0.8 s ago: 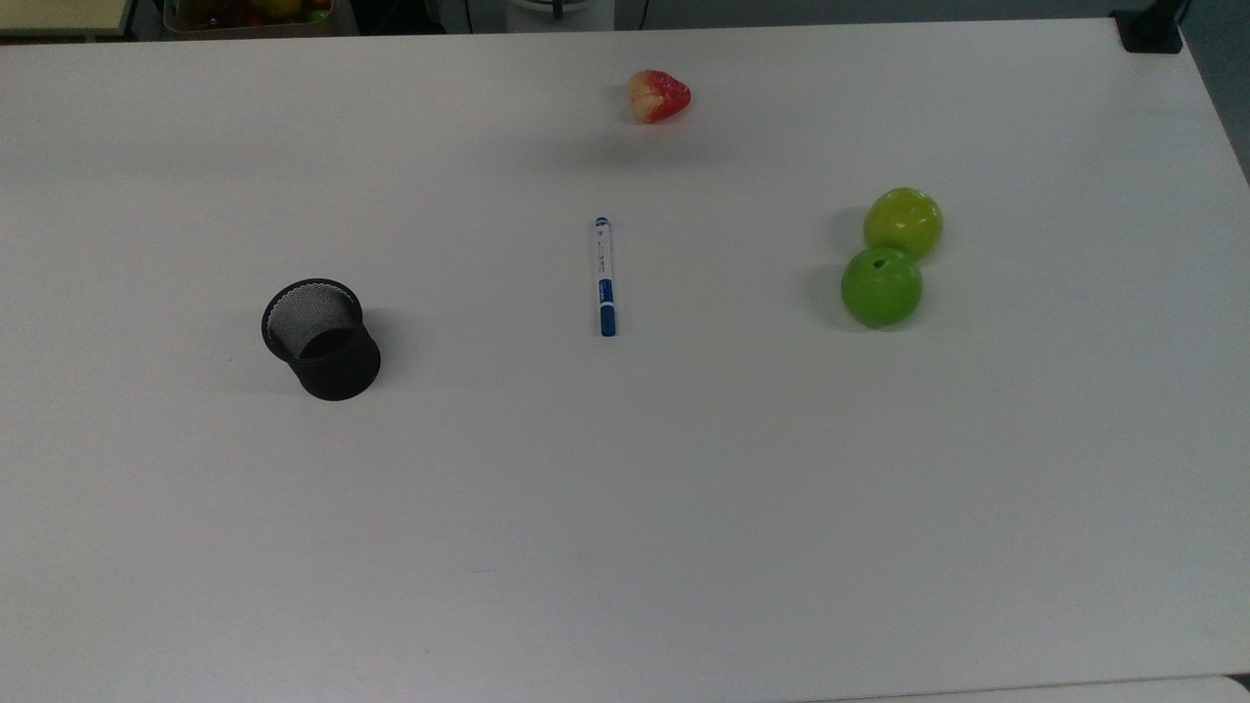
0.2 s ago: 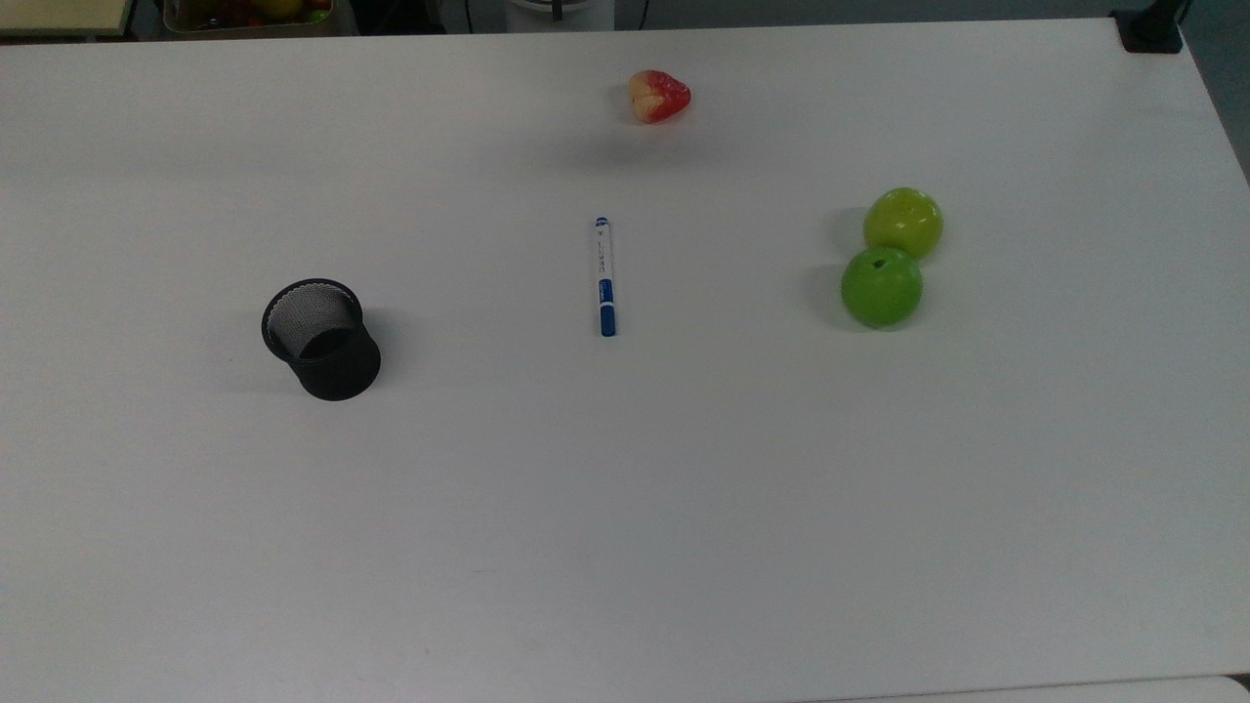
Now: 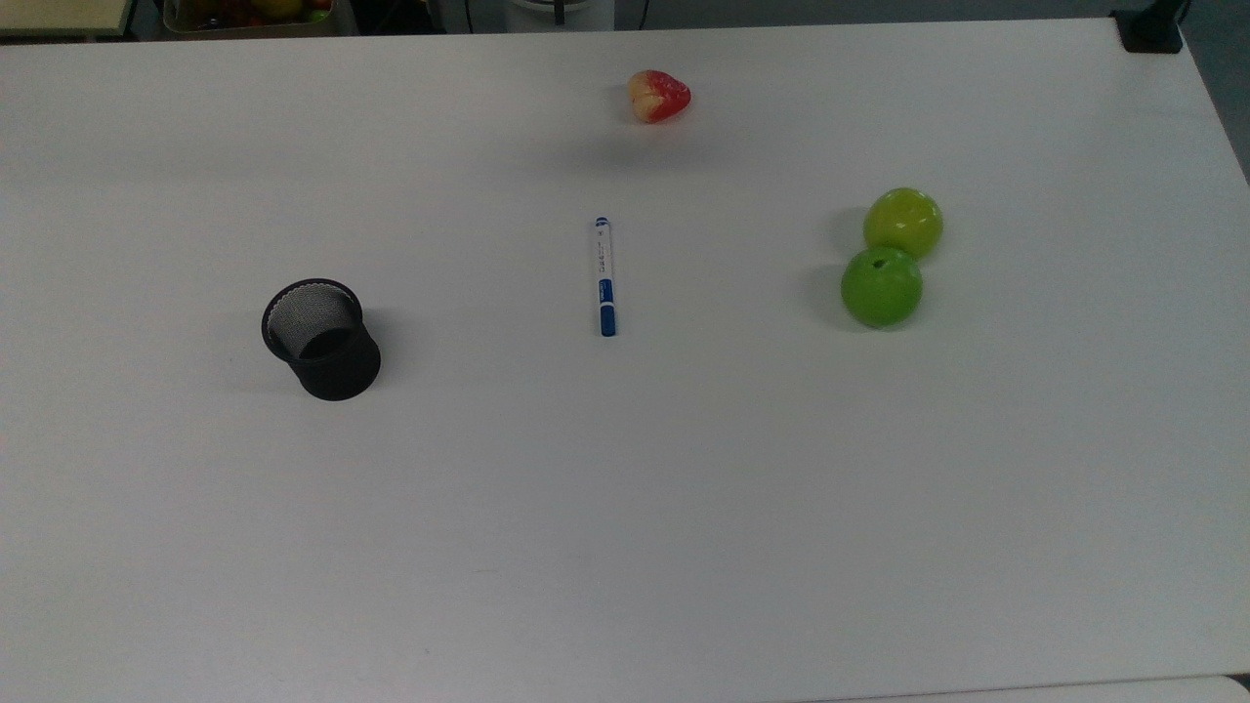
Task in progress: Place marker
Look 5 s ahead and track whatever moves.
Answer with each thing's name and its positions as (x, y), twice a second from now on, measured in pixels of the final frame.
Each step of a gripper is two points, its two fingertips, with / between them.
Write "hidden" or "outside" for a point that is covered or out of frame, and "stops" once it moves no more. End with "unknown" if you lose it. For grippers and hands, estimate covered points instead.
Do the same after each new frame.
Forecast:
blue and white marker: (605, 275) (605, 275) (605, 275) (605, 275) (605, 275) (604, 275) (600, 275) (601, 269) (583, 221) (548, 155) (521, 133)
gripper: (444, 21)/(553, 18) (514, 117)/(617, 118) (516, 196)/(610, 197) (524, 251)/(610, 252) (549, 292)/(631, 289) (559, 309)/(631, 306) (588, 312)/(610, 312) (593, 312)/(608, 312) (580, 257)/(596, 257) (533, 176)/(550, 178) (505, 165)/(523, 167)

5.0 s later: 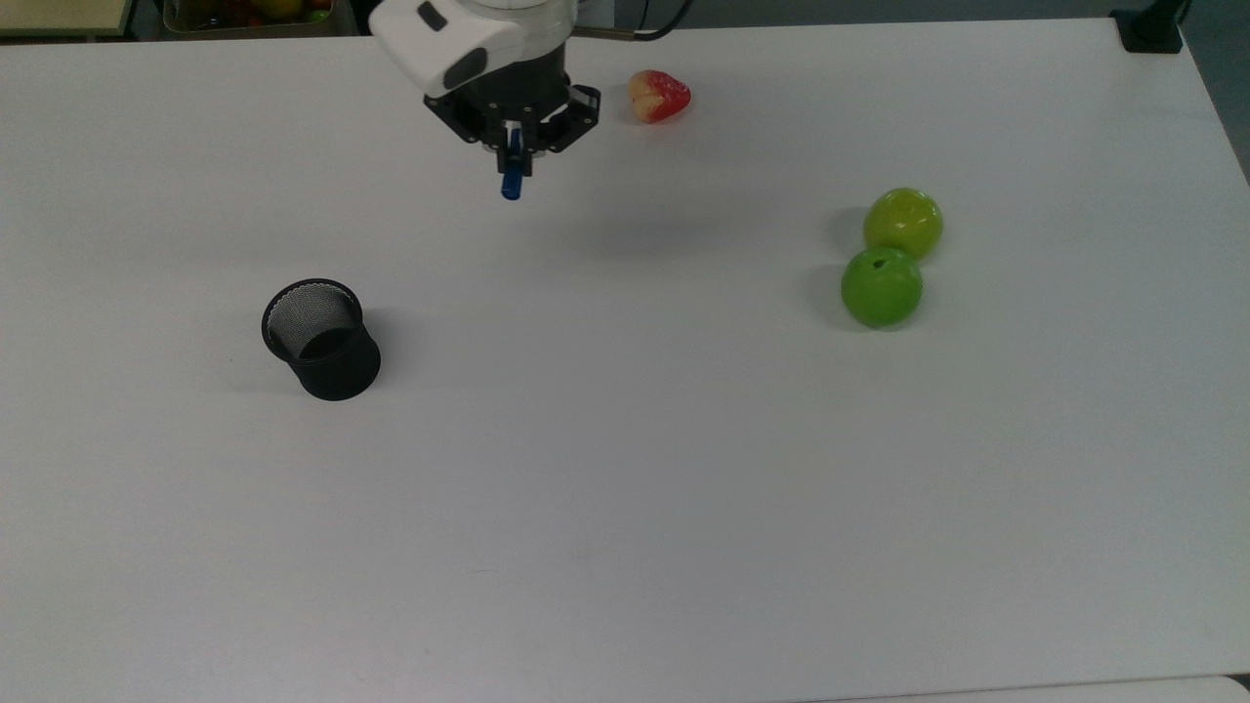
blue and white marker: (520, 133) (420, 173) (329, 226) (277, 278) (262, 320) (282, 339) (308, 343) stops
gripper: (503, 165)/(521, 167) (388, 192)/(406, 196) (298, 245)/(317, 250) (249, 300)/(268, 304) (229, 340)/(247, 345) (252, 362)/(268, 366) (259, 359)/(302, 370) (240, 342)/(332, 367) (259, 330)/(357, 353) (389, 257)/(494, 270) (480, 101)/(587, 107)

